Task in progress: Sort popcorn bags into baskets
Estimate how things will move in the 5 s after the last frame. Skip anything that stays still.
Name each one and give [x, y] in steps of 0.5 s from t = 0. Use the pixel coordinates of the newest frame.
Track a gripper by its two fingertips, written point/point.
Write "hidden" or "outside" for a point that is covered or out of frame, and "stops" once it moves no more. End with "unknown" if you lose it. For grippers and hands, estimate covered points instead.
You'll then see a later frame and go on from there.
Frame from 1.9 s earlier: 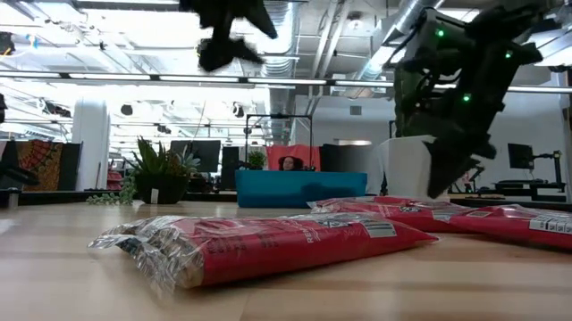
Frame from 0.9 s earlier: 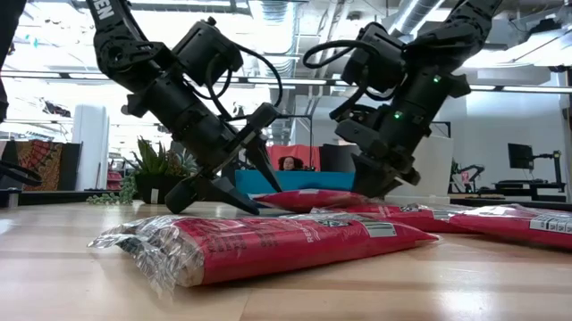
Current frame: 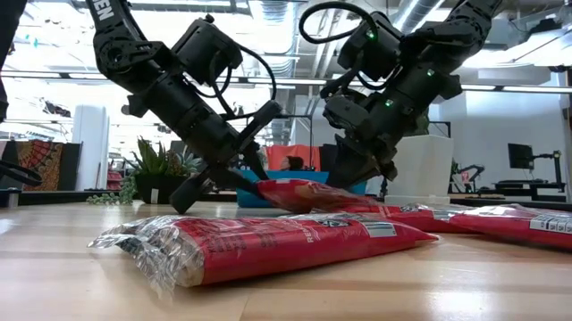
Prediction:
red popcorn bag: [320, 196] [344, 152] [331, 90] [312, 144] [324, 167] hidden hidden hidden hidden hidden hidden
robot's left gripper: [276, 196]/[278, 194] [306, 137]/[306, 136] [315, 71]/[316, 70] [309, 117]/[309, 117] [318, 146]/[319, 145] [304, 156]/[316, 146] [297, 122]/[309, 111] [311, 79]/[319, 67] [267, 3]/outside outside outside
robot's right gripper: [325, 194]/[325, 194] [380, 131]/[380, 131] [400, 108]/[402, 109] [402, 111]/[404, 112] [406, 114]/[408, 115] [409, 116]/[410, 116] [410, 116]/[411, 117] [366, 131]/[366, 131] [331, 154]/[331, 154] [336, 177]/[337, 177] [327, 166]/[327, 166]

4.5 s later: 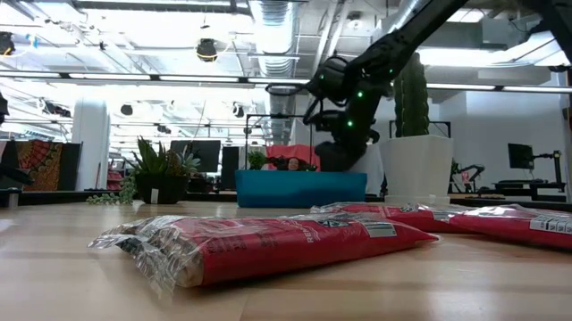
red popcorn bag: [404, 217] [404, 217] [404, 217] [404, 217] [388, 214] [373, 212] [357, 184] [341, 138] [319, 99] [275, 98] [260, 136]
robot's left gripper: outside outside [256, 55]/[261, 43] [271, 150]/[290, 121] [286, 192]/[310, 159] [315, 219]/[344, 187] [319, 219]/[338, 199] [333, 157]/[333, 156] [297, 77]/[298, 77] [261, 79]/[261, 79] [252, 119]/[252, 119]
robot's right gripper: [336, 177]/[337, 177] [327, 166]/[327, 166] [381, 86]/[382, 86] [441, 128]/[442, 128] [474, 180]/[475, 180] [459, 220]/[459, 220] [419, 207]/[420, 208] [432, 145]/[432, 145] [431, 121]/[432, 122] [422, 133]/[424, 133] [419, 144]/[421, 145]

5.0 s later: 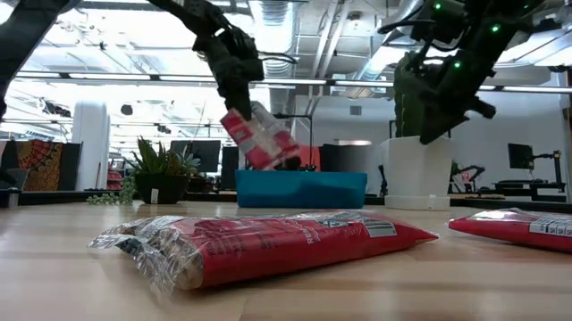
red popcorn bag: [260, 136] [261, 144] [262, 145] [261, 154] [264, 164] hidden hidden hidden hidden hidden hidden
red popcorn bag: [261, 247] [261, 247] [261, 247] [261, 247] [261, 247] [261, 247] [261, 247] [261, 247] [261, 247] [261, 247] [243, 240]
robot's left gripper: [252, 119]/[252, 119] [254, 128]/[254, 128] [257, 129]/[256, 129] [255, 143]/[254, 143] [266, 143]/[264, 143] [271, 133]/[269, 137] [286, 50]/[288, 25] [279, 30]/outside [244, 95]/[256, 50] [200, 187]/[220, 143] [202, 234]/[226, 186]
robot's right gripper: [419, 144]/[421, 145] [416, 149]/[419, 150] [417, 149]/[418, 149] [417, 149]/[418, 149] [416, 149]/[419, 150] [418, 150]/[419, 150] [450, 162]/[451, 162] [537, 172]/[538, 173] [489, 158]/[490, 159] [447, 201]/[447, 202] [412, 255]/[412, 255]

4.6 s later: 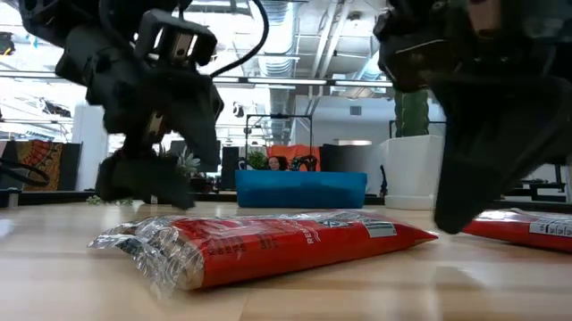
red popcorn bag: [261, 247] [239, 239] [216, 230] [264, 216] [297, 161] [309, 98] [319, 124] [322, 148] [319, 164] [319, 171] [320, 177]
robot's left gripper: [198, 199]/[218, 155] [201, 235]/[226, 187] [199, 238]/[224, 190] [228, 220]/[237, 206] [257, 153]/[257, 152] [291, 94]/[291, 94] [311, 114]/[311, 114] [311, 143]/[311, 143] [311, 146]/[311, 146] [313, 158]/[313, 157] [305, 163]/[314, 155]
robot's right gripper: [450, 223]/[451, 224] [397, 252]/[398, 253] [301, 219]/[303, 219] [302, 206]/[304, 207] [381, 76]/[382, 77] [419, 53]/[420, 54] [442, 66]/[443, 66] [441, 69]/[443, 69] [438, 73]/[440, 73] stops

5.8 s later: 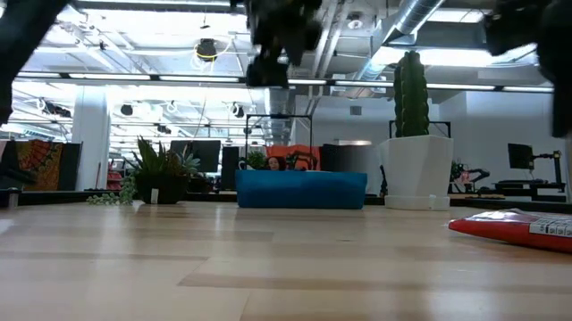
red popcorn bag: [529, 229] [529, 229] [498, 238] [427, 248] [394, 252] [388, 252] [353, 225] [325, 204] [320, 172] [294, 112] [274, 128]
robot's left gripper: [291, 89]/[300, 67] [293, 94]/[314, 50] [236, 220]/[272, 179] [251, 234]/[292, 185] [249, 236]/[291, 188] [245, 240]/[287, 191] [238, 246]/[282, 196] [254, 226]/[259, 220] [294, 112]/[294, 111] [280, 89]/[280, 89] [272, 108]/[272, 107]
robot's right gripper: [559, 135]/[559, 135] outside outside [399, 226]/[401, 226] [355, 177]/[356, 177] [569, 183]/[569, 183] [413, 247]/[414, 248] [430, 129]/[430, 131] [461, 54]/[461, 56] [435, 71]/[436, 71] [414, 89]/[414, 89]

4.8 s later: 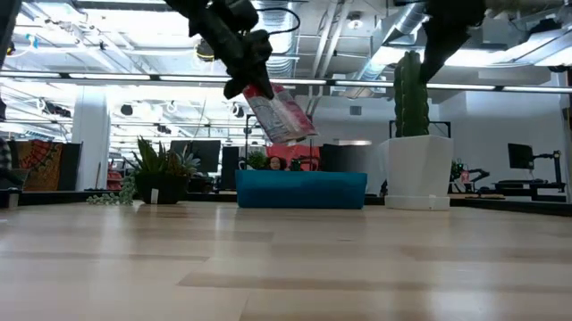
red popcorn bag: [280, 113] [267, 149] [267, 165] hidden hidden hidden hidden hidden hidden hidden hidden
robot's left gripper: [273, 96]/[273, 96] [266, 132]/[266, 132] [271, 139]/[272, 136] [275, 85]/[282, 80] outside [210, 26]/[215, 5] [151, 59]/[154, 36] [152, 69]/[154, 45] [152, 57]/[152, 31] [150, 58]/[145, 31] [152, 87]/[146, 62]
robot's right gripper: [422, 83]/[422, 83] [400, 97]/[400, 97] [392, 105]/[393, 105] [389, 71]/[389, 71] outside/[438, 1] [432, 40]/[432, 44] [426, 57]/[425, 62] [436, 74]/[433, 79] [443, 6]/[440, 13] [456, 36]/[454, 42] [444, 87]/[442, 91]

